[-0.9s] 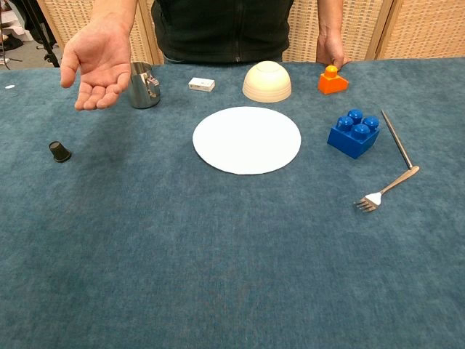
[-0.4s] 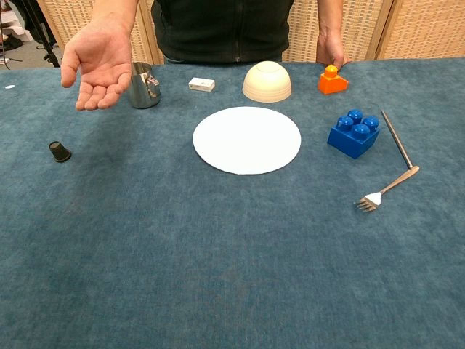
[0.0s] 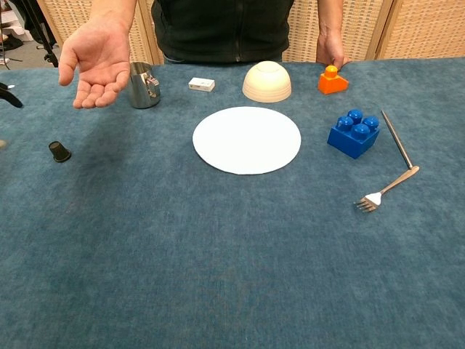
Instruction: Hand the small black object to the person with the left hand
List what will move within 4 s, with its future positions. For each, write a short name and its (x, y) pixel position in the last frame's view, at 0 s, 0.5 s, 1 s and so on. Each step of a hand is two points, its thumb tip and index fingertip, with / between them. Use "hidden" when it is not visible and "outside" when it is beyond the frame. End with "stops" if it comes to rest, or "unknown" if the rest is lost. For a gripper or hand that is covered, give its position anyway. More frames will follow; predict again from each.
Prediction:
small black capsule: (60, 151) (60, 151) (59, 151) (56, 150) (17, 83) (33, 38) (74, 64) (89, 77) (94, 81)
robot hand: (5, 144)/(21, 106) (44, 151)/(57, 132) (53, 153)/(64, 140) (52, 153)/(59, 142) (10, 88)/(17, 73) (25, 44)/(36, 29) (70, 71)/(76, 50) outside outside

